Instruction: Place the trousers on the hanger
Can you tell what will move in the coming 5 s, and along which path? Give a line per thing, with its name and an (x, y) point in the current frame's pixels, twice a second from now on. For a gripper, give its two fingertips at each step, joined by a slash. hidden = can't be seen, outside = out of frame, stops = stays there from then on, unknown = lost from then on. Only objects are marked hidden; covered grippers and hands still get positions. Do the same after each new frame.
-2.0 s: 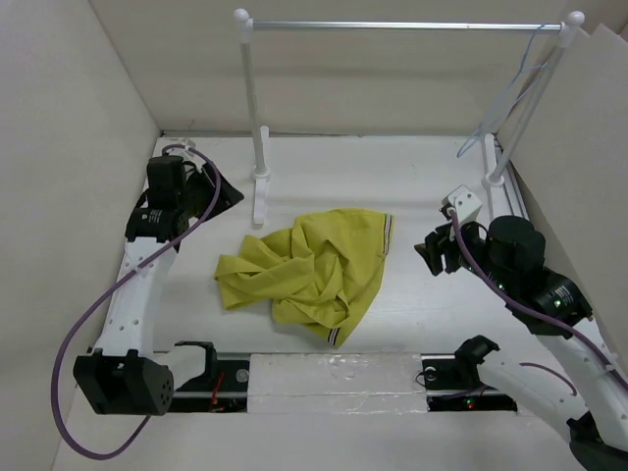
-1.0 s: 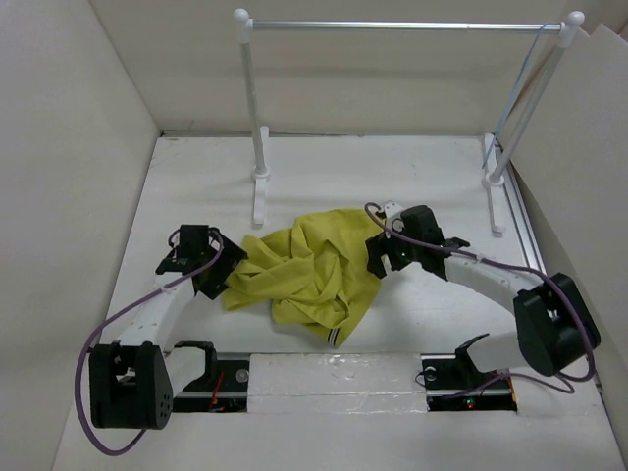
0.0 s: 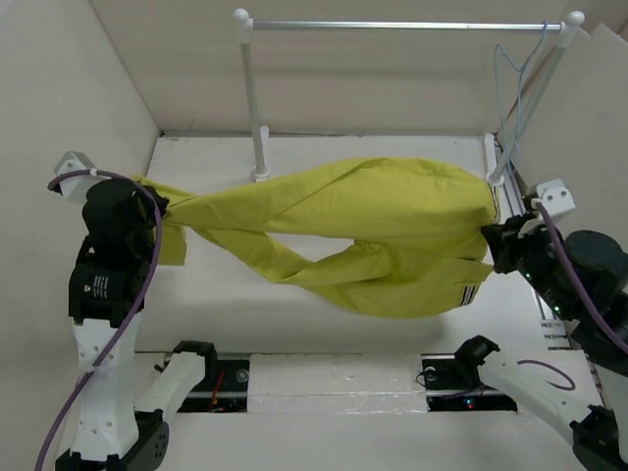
yellow-green trousers: (358, 231) (339, 255) (336, 255) (339, 256) (347, 258) (377, 253) (378, 253) (377, 253) (374, 253) stops
robot's left gripper: (149, 188)/(151, 185) (189, 202)/(220, 180) (319, 268)/(352, 272) (337, 315)/(344, 317) (335, 318)/(352, 325) (247, 258)/(270, 244) (222, 301)/(233, 277) (230, 315)/(235, 286) (215, 285)/(216, 282) (168, 169)/(171, 162) (171, 235)/(186, 213)
robot's right gripper: (486, 222)/(486, 222) (437, 217)/(467, 208) (433, 263)/(461, 260) (441, 273)/(468, 280) (465, 274)/(466, 274) (486, 233)/(500, 236) (386, 280)/(399, 269) (371, 289)/(383, 271) (369, 290)/(378, 271) (330, 290)/(334, 279) (316, 304)/(324, 281)

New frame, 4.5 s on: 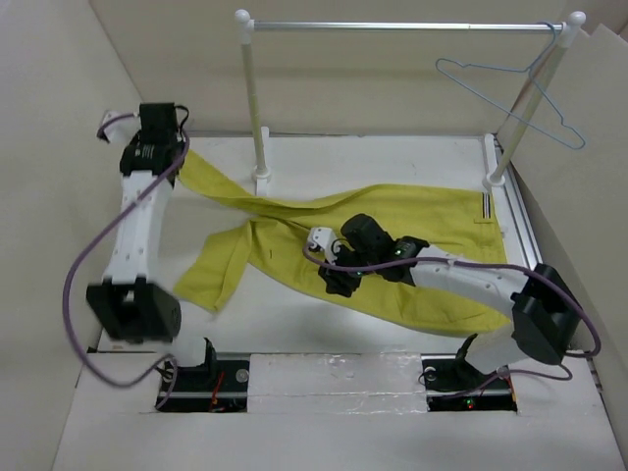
yellow-green trousers: (371, 250) (373, 251) (374, 251) (377, 254) (377, 255) (377, 255) (374, 255) (367, 261) (369, 263) (369, 263) (375, 262)
robot's left gripper: (165, 163)/(170, 154) (173, 236)/(188, 213) (204, 278)/(225, 256) (198, 238)/(218, 218) (167, 196)/(179, 175) (182, 191)/(187, 183) (179, 183)/(180, 181) (156, 166)/(174, 142) (164, 229)/(180, 211) (168, 238)/(184, 219) (179, 169)/(187, 161)
robot's right gripper: (327, 292)/(331, 277) (316, 303)/(324, 282) (334, 304)/(334, 304) (354, 348)/(359, 320) (361, 266)/(363, 264) (346, 291)/(353, 280) (348, 287)/(355, 275) (361, 268)/(371, 254) (336, 258)/(344, 246) (350, 248)/(350, 248) (367, 240)/(374, 235)

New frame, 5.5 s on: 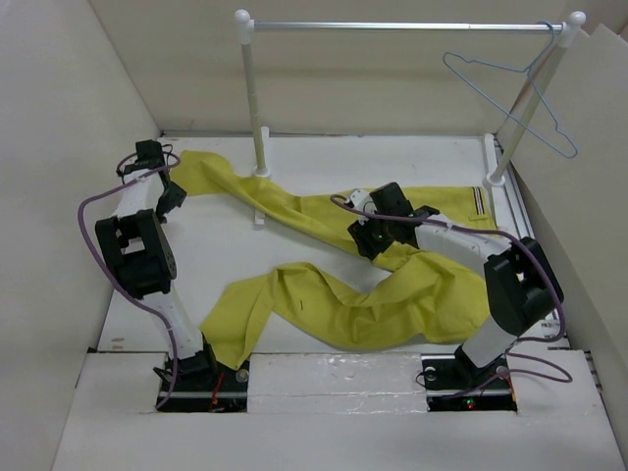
robot's left gripper: (165, 220)/(178, 207) (176, 202)/(186, 186) (177, 194)/(178, 192) (138, 208)/(142, 203) (159, 193)/(172, 178) (168, 193)/(170, 191) (157, 216)/(160, 213) (166, 202)/(175, 194) (156, 224)/(157, 223) (157, 230)/(159, 229) (156, 234)/(158, 233)
robot's right gripper: (360, 254)/(370, 243) (352, 255)/(366, 238) (349, 258)/(363, 240) (358, 249)/(373, 230) (343, 260)/(356, 241) (332, 272)/(344, 252) (350, 251)/(365, 233) (345, 256)/(359, 237) (337, 215)/(354, 200) (305, 200)/(315, 185) (324, 196)/(324, 196)

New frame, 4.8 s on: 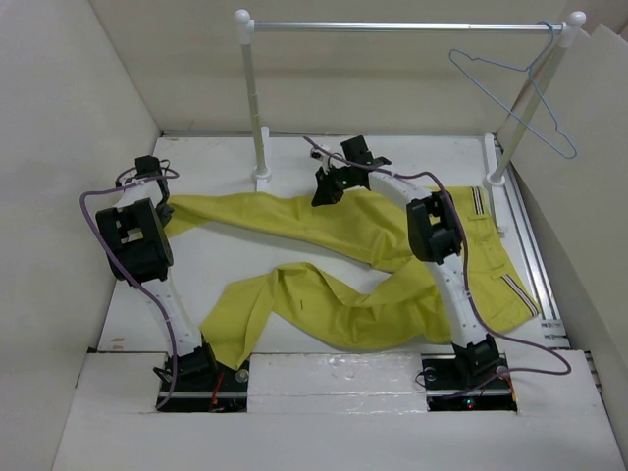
yellow-green trousers: (373, 262) (373, 256) (373, 254) (373, 254) (373, 254) (364, 256) (359, 258) (359, 258) (355, 258) stops
robot's left gripper: (157, 232)/(159, 230) (149, 232)/(151, 231) (156, 225)/(168, 214) (178, 204)/(190, 193) (176, 192)/(177, 191) (150, 232)/(152, 230) (194, 187)/(206, 179) (288, 219)/(301, 217) (287, 221)/(299, 219) (282, 221)/(295, 219) (283, 228)/(296, 225)
robot's right gripper: (314, 204)/(314, 204) (349, 161)/(349, 161) (344, 172)/(360, 162) (322, 225)/(322, 225) (309, 245)/(313, 240) (355, 224)/(370, 211) (432, 221)/(453, 223) (502, 246)/(526, 261) (486, 274)/(488, 274) (479, 229)/(504, 240) (472, 235)/(478, 237)

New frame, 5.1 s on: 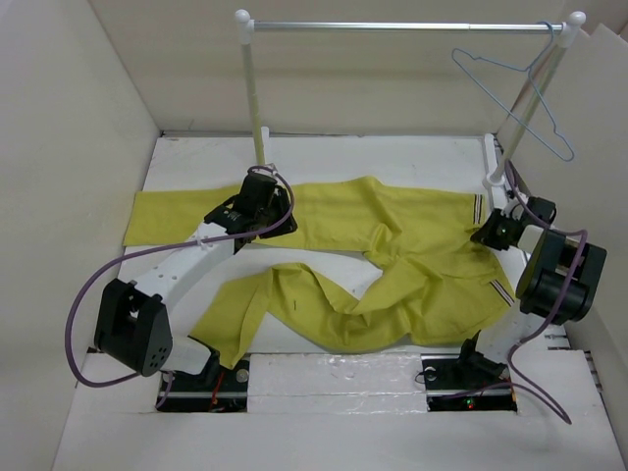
yellow-green trousers: (353, 258) (375, 255) stops
robot's left gripper: (283, 228)/(295, 225) (274, 230)/(289, 227) (244, 239)/(263, 234) (197, 141)/(203, 137) (177, 126)/(186, 119) (183, 132)/(193, 125) (181, 138)/(191, 132) (158, 137)/(170, 128) (181, 264)/(190, 255) (172, 290)/(178, 268) (181, 276)/(182, 274)
robot's right gripper: (473, 238)/(474, 238) (516, 220)/(516, 220) (467, 213)/(477, 216) (271, 315)/(273, 291) (235, 354)/(225, 329) (245, 368)/(237, 351) (225, 331)/(225, 331) (214, 226)/(226, 207) (310, 259)/(310, 258) (346, 269)/(351, 262) (353, 269)/(358, 260)

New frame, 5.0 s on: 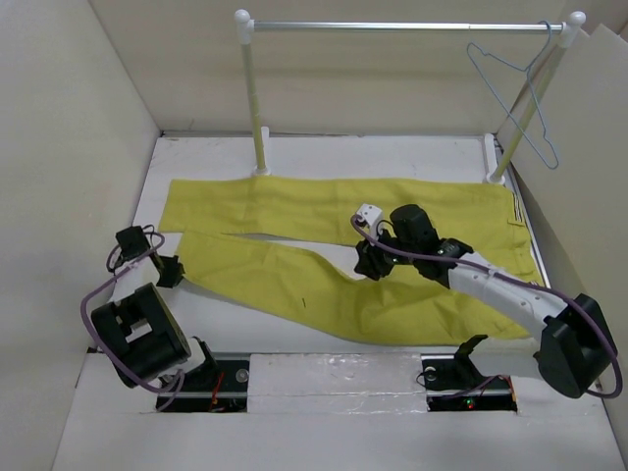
yellow-green trousers: (375, 251) (371, 248) (373, 253) (373, 253) (371, 251) (371, 251) (371, 251) (369, 251) (362, 249) (366, 241) (365, 228)
robot's left gripper: (180, 275)/(181, 273) (132, 249)/(133, 246) (187, 228)/(189, 226) (197, 236)/(200, 235) (199, 241)/(201, 240) (198, 242)/(201, 240) (197, 240)/(199, 239) (184, 239)/(187, 238) (124, 231)/(127, 229) (182, 222)/(185, 220) (135, 222)/(137, 220)
robot's right gripper: (354, 269)/(361, 260) (358, 267)/(372, 252) (436, 242)/(453, 244) (524, 289)/(534, 297) (503, 282)/(519, 293) (534, 305)/(544, 318) (532, 313)/(542, 330) (538, 314)/(541, 320) (554, 314)/(554, 315) (555, 238)/(555, 238) (529, 202)/(530, 202)

